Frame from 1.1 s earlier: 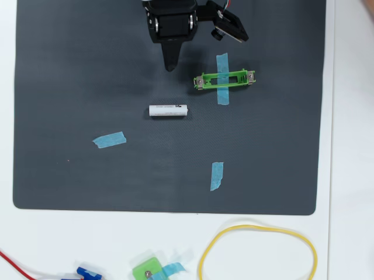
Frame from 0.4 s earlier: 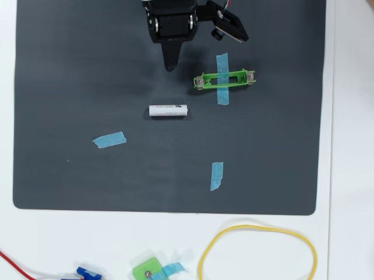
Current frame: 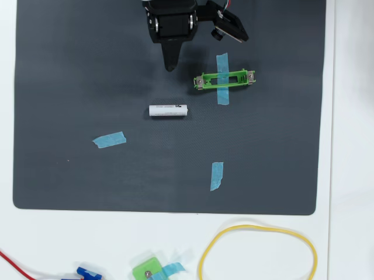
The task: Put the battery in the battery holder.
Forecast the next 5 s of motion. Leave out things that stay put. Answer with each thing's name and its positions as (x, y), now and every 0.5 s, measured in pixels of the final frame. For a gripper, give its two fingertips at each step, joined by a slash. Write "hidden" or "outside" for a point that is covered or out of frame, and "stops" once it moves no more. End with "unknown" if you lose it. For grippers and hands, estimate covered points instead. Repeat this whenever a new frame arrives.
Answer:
white cylindrical battery: (168, 110) (168, 110) (168, 110) (168, 110) (168, 110) (168, 109) (168, 104) (176, 90) (216, 74) (222, 74) (228, 73)
gripper: (172, 70)/(172, 70) (172, 70)/(172, 70) (190, 81)/(191, 88) (185, 80)/(188, 97) (179, 76)/(178, 103) (179, 78)/(177, 104) (179, 82)/(179, 88) (190, 79)/(190, 84) (223, 58)/(223, 64) (227, 59)/(228, 63) (232, 59)/(232, 63)

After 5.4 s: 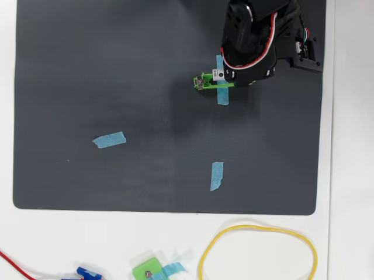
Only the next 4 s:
white cylindrical battery: (233, 73) (231, 74) (229, 75) (229, 75) (229, 76) (227, 78) stops
gripper: (230, 60)/(230, 64) (227, 60)/(227, 65) (227, 60)/(227, 65) (226, 60)/(227, 65) (226, 60)/(227, 65) (226, 60)/(227, 71) (226, 60)/(226, 60) (220, 55)/(220, 55) (219, 57)/(219, 57)

